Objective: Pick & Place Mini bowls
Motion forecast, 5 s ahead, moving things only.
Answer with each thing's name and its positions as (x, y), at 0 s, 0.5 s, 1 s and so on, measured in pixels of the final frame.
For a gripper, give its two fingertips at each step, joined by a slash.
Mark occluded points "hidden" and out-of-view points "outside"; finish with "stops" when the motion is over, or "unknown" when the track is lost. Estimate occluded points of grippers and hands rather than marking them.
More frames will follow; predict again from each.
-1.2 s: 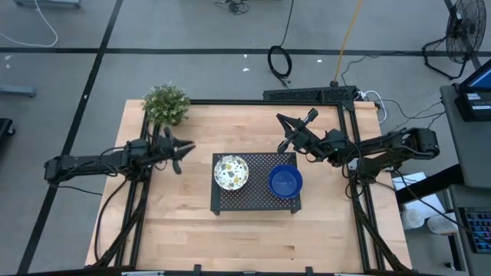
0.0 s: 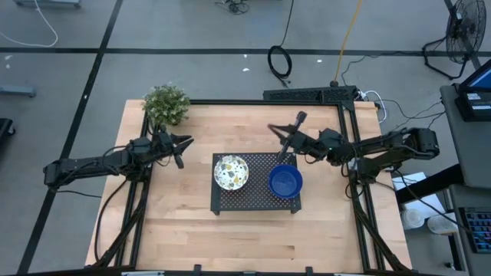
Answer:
robot's right gripper: (269, 123)/(269, 122) (264, 140)/(264, 140) (292, 133)/(292, 133) (302, 135)/(302, 135) (303, 141)/(303, 141) (310, 148)/(310, 148) (307, 156)/(307, 156) stops

